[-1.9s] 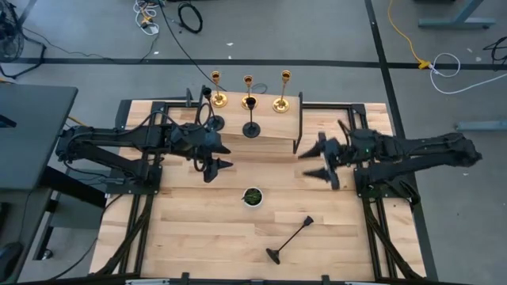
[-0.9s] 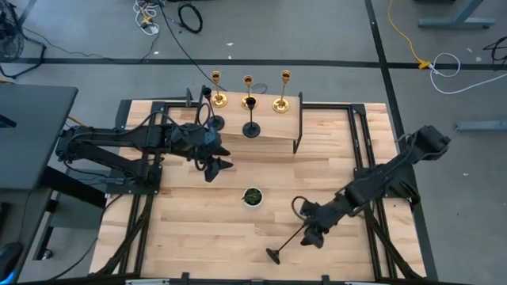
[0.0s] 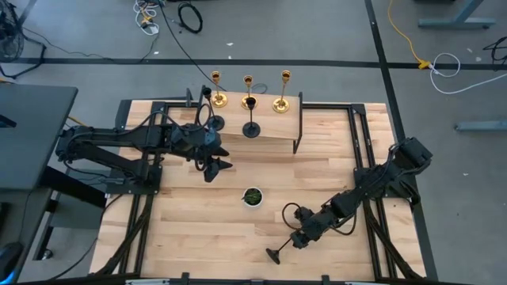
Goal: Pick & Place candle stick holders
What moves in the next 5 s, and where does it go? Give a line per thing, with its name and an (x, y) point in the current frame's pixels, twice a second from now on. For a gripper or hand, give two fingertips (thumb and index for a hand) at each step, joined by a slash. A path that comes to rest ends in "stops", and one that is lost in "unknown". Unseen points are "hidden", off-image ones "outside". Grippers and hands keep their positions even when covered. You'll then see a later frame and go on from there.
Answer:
black candlestick holder: (290, 239) (289, 238) (286, 236) (283, 233) (282, 232) (285, 235) (284, 236) (281, 235) (275, 233) (269, 231) (267, 228)
robot's right gripper: (293, 247)/(302, 242) (291, 239)/(299, 235) (290, 232)/(298, 228) (289, 228)/(297, 224) (288, 239)/(295, 233) (289, 249)/(295, 243) (293, 239)/(301, 234) (286, 228)/(295, 225) (273, 215)/(282, 213) (265, 214)/(272, 213) (259, 223)/(266, 220)

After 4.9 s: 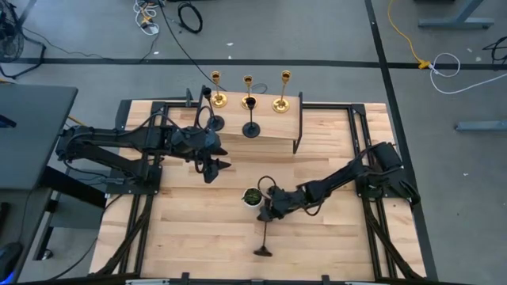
black candlestick holder: (265, 229) (275, 223) (286, 217) (290, 197) (286, 162) (285, 129) (289, 113) (290, 115) (285, 112) stops
robot's left gripper: (228, 154)/(231, 165) (227, 155)/(230, 165) (227, 155)/(230, 165) (227, 155)/(230, 165) (227, 155)/(230, 165) (229, 159)/(231, 169) (238, 151)/(239, 163) stops
robot's right gripper: (259, 222)/(266, 219) (269, 227)/(271, 226) (276, 222)/(276, 221) (278, 193)/(279, 193) (278, 155)/(278, 154) (277, 120)/(277, 119) (280, 105)/(280, 105) (289, 108)/(289, 108) (280, 105)/(280, 104) stops

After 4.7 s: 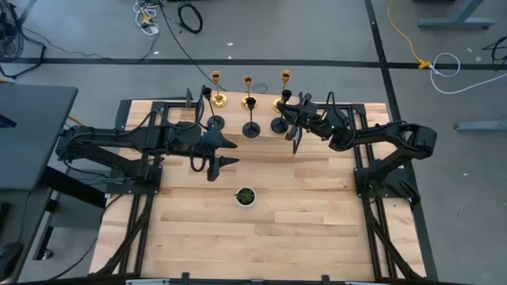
robot's left gripper: (238, 147)/(239, 159) (238, 147)/(239, 159) (238, 147)/(239, 159) (238, 147)/(239, 159) (238, 147)/(239, 160) (237, 142)/(239, 155) (225, 139)/(228, 151) (214, 148)/(216, 160) (212, 154)/(213, 165) stops
robot's right gripper: (276, 106)/(277, 105) (277, 108)/(278, 108) (277, 109)/(279, 106) (278, 109)/(282, 99) (278, 113)/(283, 100) (297, 125)/(299, 111) (297, 152)/(296, 137) (292, 160)/(292, 146) (299, 167)/(300, 154) stops

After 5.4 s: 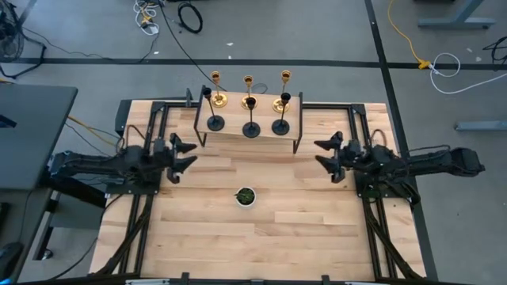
robot's left gripper: (200, 147)/(200, 157) (182, 138)/(180, 148) stops
robot's right gripper: (314, 156)/(314, 143) (353, 144)/(349, 130) (385, 139)/(378, 124) (348, 151)/(343, 137) (318, 169)/(317, 156) stops

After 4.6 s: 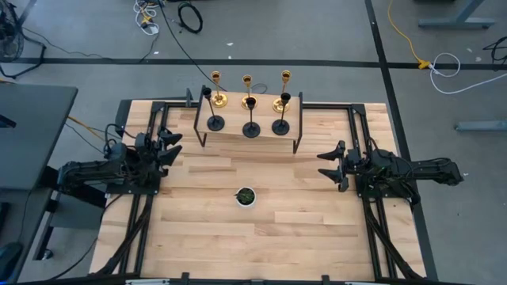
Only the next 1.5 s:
human hand: outside (0, 255)/(13, 247) (0, 259)/(8, 249) (0, 263)/(2, 252)

